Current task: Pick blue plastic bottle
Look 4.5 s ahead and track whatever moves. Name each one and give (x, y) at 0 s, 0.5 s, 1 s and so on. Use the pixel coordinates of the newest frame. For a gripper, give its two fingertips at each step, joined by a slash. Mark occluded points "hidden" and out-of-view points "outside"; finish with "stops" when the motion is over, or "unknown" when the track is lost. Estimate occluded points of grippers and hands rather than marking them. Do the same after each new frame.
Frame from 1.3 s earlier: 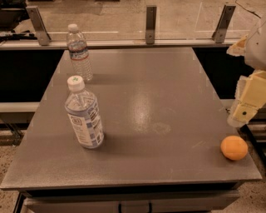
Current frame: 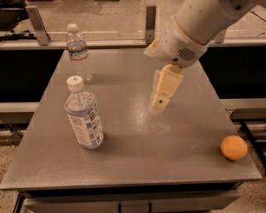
clear plastic bottle with blue and white label: (85, 114) (85, 114) (85, 114) (85, 114) (85, 114) (85, 114) (82, 113) (79, 111) (78, 97) (79, 77)
robot gripper: (145, 52)/(155, 111) (116, 57)/(123, 110) (101, 60)/(110, 112) (94, 63)/(106, 116) (86, 66)/(101, 119) (69, 75)/(90, 132) (59, 85)/(77, 131) (55, 94)/(66, 124) (55, 80)/(64, 108) (55, 60)/(63, 87)

